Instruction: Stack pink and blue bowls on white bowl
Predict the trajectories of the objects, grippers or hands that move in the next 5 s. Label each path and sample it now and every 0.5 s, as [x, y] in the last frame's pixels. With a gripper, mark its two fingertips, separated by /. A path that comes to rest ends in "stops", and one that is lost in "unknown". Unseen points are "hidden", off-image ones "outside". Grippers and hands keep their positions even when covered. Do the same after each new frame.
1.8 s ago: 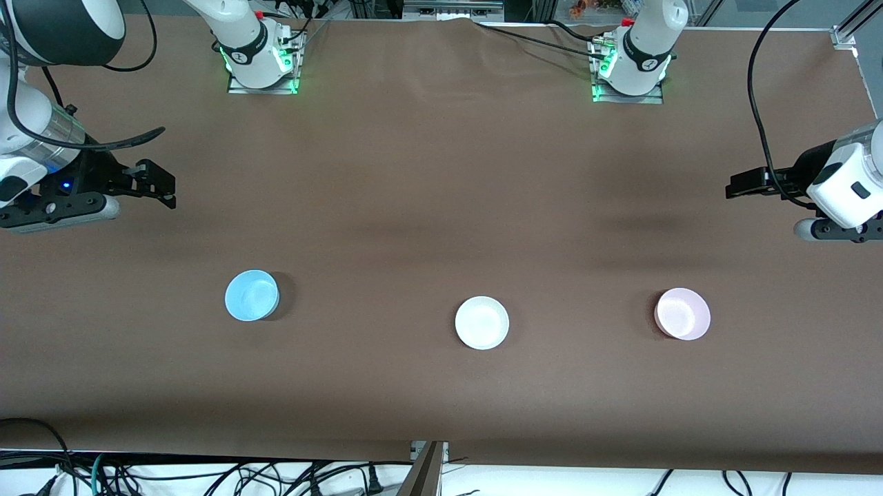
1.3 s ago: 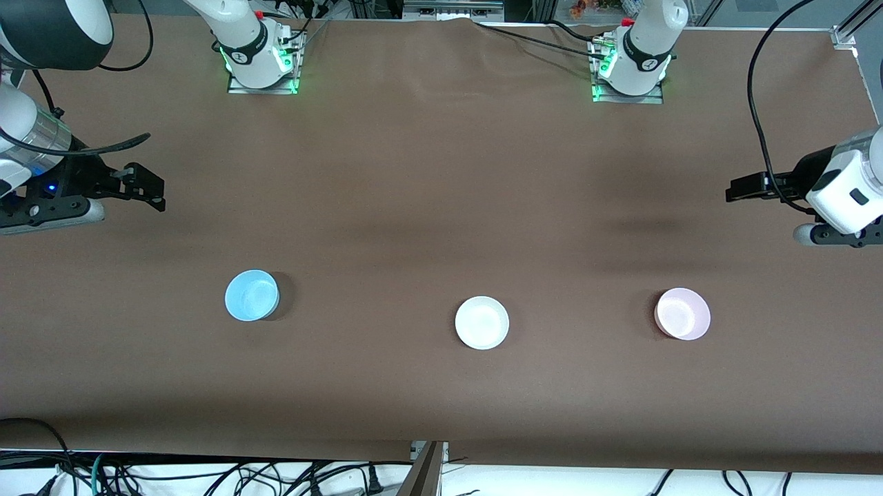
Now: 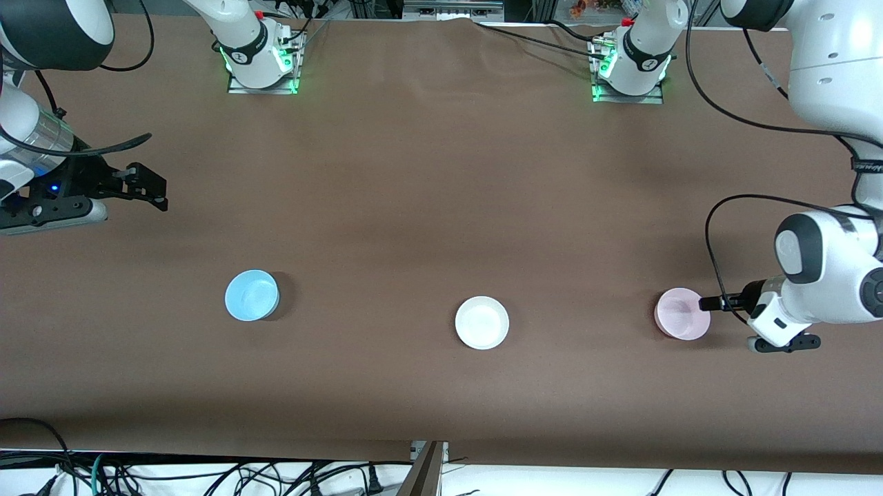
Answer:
pink bowl: [682, 314] [679, 311] [677, 309] [656, 307] [582, 304] [509, 305] [480, 310] [480, 313] stops
robot's left gripper: [701, 305]/[738, 302] [692, 308]/[725, 306] [695, 307]/[708, 307] [688, 306]/[688, 306] [607, 306]/[608, 306] [519, 302]/[520, 302] [501, 306]/[502, 306] [499, 308]/[500, 308] [502, 309]/[503, 309] [502, 311]/[505, 310] [495, 315]/[512, 311]
robot's right gripper: [108, 215]/[162, 207] [108, 215]/[162, 207] [108, 215]/[162, 207] [108, 215]/[162, 207] [108, 215]/[162, 207] [108, 215]/[162, 207] [108, 215]/[162, 207] [108, 215]/[162, 207] [108, 215]/[163, 207] [114, 226]/[168, 218] [133, 236]/[182, 228]

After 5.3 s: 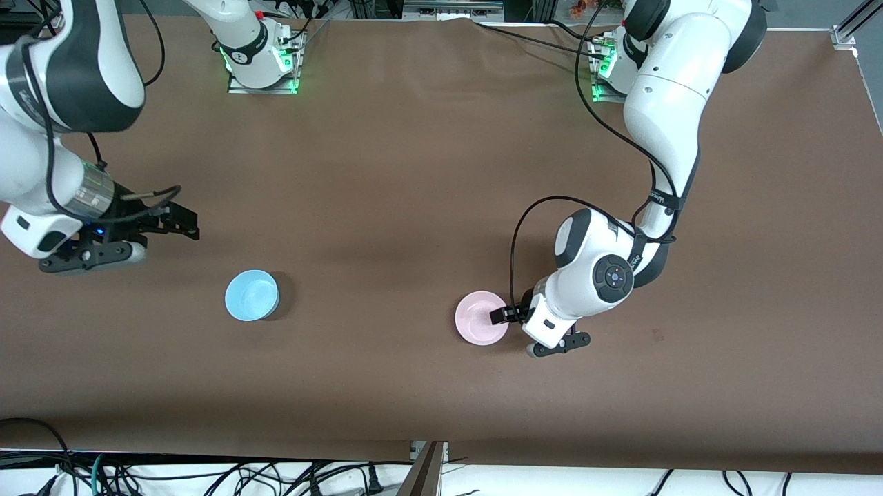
blue bowl: [251, 295] [251, 295] [254, 295] [263, 295] [330, 293] [449, 289] [464, 300] [478, 311] stops
robot's left gripper: [494, 319]/[525, 312] [505, 322]/[540, 315] [511, 323]/[546, 316] [607, 322]/[647, 323] [689, 249]/[738, 252] [738, 195]/[793, 197] stops
robot's right gripper: [147, 243]/[194, 235] [195, 299]/[235, 293] [216, 309]/[252, 302] [237, 303]/[247, 301] [303, 295]/[304, 295] [431, 282]/[432, 282] [451, 300]/[452, 300] [464, 305]/[464, 305] [465, 307]/[466, 307] [461, 306]/[462, 306] [457, 304]/[458, 304]

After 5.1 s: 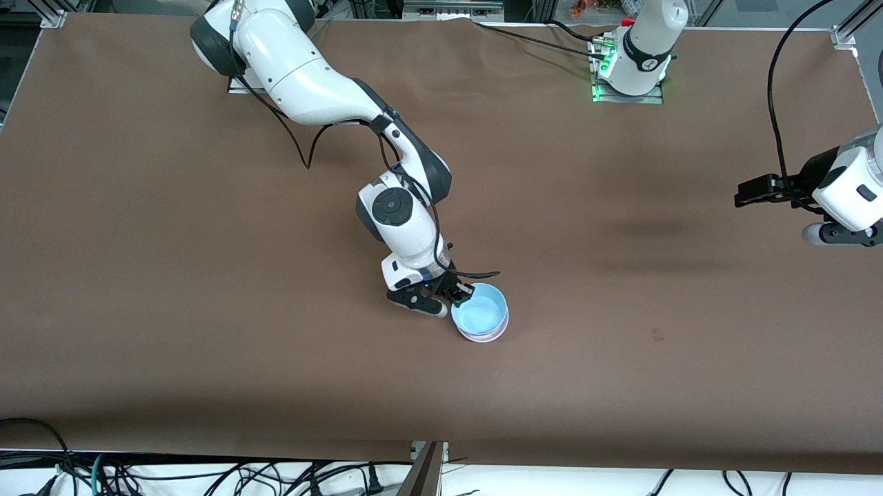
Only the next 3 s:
robot's right gripper: [457, 303]/[457, 304] [456, 303]/[457, 303] [453, 299]/[454, 300] [451, 298]/[461, 300] [441, 297]/[465, 302] [329, 297]/[372, 305] [195, 250]/[246, 249]

